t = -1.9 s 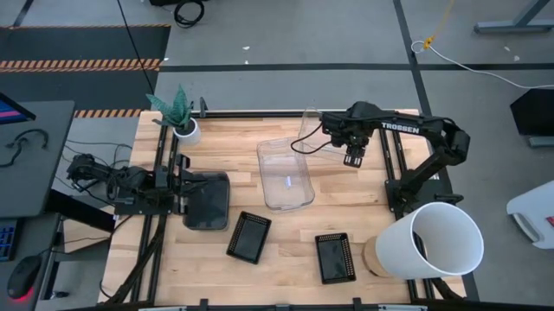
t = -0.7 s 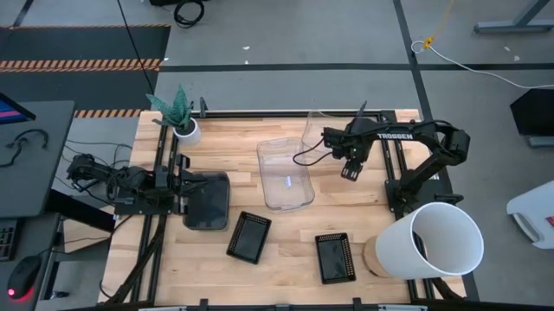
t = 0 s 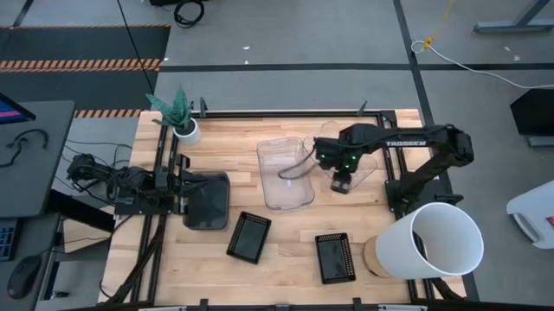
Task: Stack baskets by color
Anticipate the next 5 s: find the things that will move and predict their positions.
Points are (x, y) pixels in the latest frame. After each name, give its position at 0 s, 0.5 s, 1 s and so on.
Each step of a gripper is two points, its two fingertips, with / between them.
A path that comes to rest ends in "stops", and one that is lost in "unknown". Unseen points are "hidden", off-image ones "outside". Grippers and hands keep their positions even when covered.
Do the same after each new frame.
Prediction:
clear plastic basket: (340, 155) (340, 155) (340, 156) (347, 156) (336, 154) (310, 153) (289, 153) (288, 161) (293, 166) stops
robot's right gripper: (339, 182)/(342, 174) (363, 184)/(362, 174) (363, 188)/(360, 177) (360, 191)/(360, 190) (350, 179)/(350, 179) (318, 189)/(318, 189) (292, 201)/(292, 200) (296, 204)/(296, 204) (301, 205)/(301, 200) (296, 223)/(294, 214) (305, 248)/(302, 239)

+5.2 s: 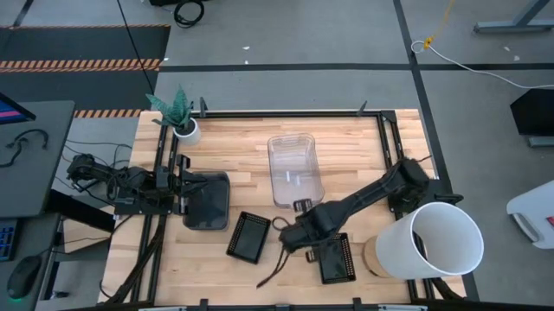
clear plastic basket: (295, 169) (291, 156) (287, 145) stops
clear plastic basket: (295, 171) (291, 158) (287, 148) stops
small black mesh basket: (248, 238) (248, 238) (248, 238) (248, 238) (253, 238) (276, 240) (280, 240) stops
robot's right gripper: (304, 237)/(302, 229) (296, 196)/(296, 190) (273, 208)/(273, 202) (255, 240)/(255, 234) (263, 244)/(262, 238) (292, 237)/(291, 231) (292, 228)/(291, 222) (322, 226)/(322, 220) (328, 238)/(329, 227) (332, 240)/(333, 232) (333, 240)/(333, 240)

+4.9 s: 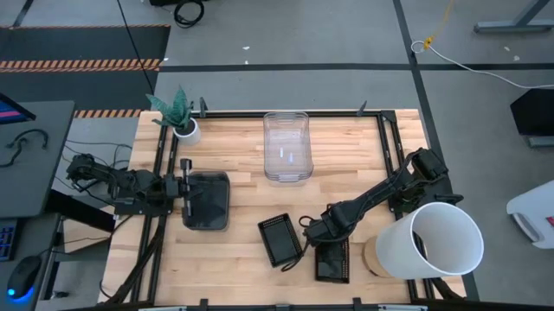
small black mesh basket: (280, 240) (280, 240) (280, 240) (285, 242) (292, 246) (294, 247) stops
small black mesh basket: (332, 257) (312, 252) (293, 241) (288, 239) (293, 244) (294, 246) stops
robot's right gripper: (333, 240)/(333, 239) (320, 232)/(320, 232) (290, 213)/(290, 213) (284, 217)/(284, 217) (292, 228)/(292, 227) (290, 229)/(288, 220) (287, 223)/(285, 214) (290, 217)/(289, 208) (310, 209)/(310, 200) (329, 197)/(328, 189) (338, 193)/(337, 185)

